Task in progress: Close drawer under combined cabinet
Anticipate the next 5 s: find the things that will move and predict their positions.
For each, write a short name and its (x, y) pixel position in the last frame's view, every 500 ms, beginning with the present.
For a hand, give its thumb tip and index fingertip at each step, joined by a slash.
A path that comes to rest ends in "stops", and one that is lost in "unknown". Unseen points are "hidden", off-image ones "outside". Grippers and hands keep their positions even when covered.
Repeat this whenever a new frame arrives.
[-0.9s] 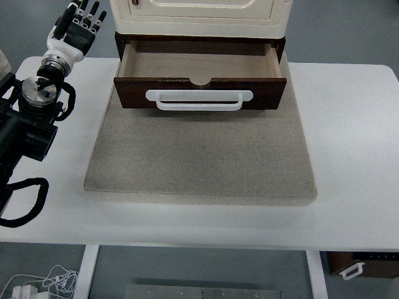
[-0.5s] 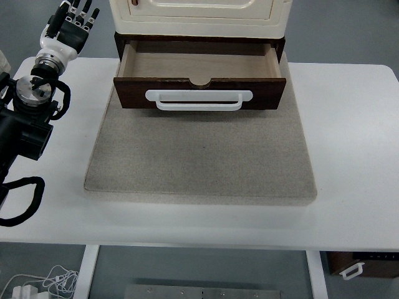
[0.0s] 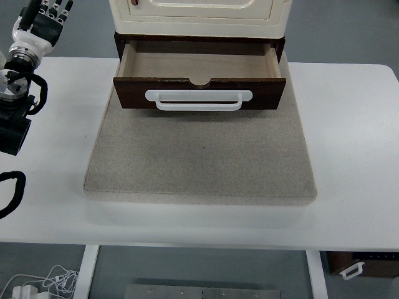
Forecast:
black and white robot hand: (36, 1)/(44, 0) outside outside outside outside (212, 125)/(269, 59) (182, 168)/(235, 120) (177, 182)/(223, 144) (185, 179)/(223, 145) (193, 168)/(226, 134) (197, 155)/(226, 121)

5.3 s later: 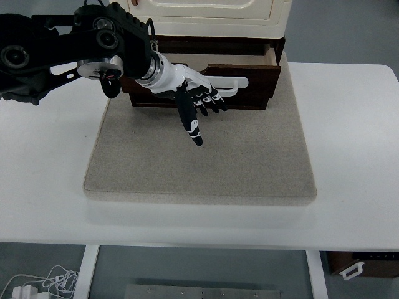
black and white robot hand: (199, 144)/(225, 109) (200, 128)/(221, 93) (197, 120)/(215, 83) (195, 113)/(210, 75) (195, 110)/(210, 73) outside outside outside outside outside (9, 0)/(26, 0)

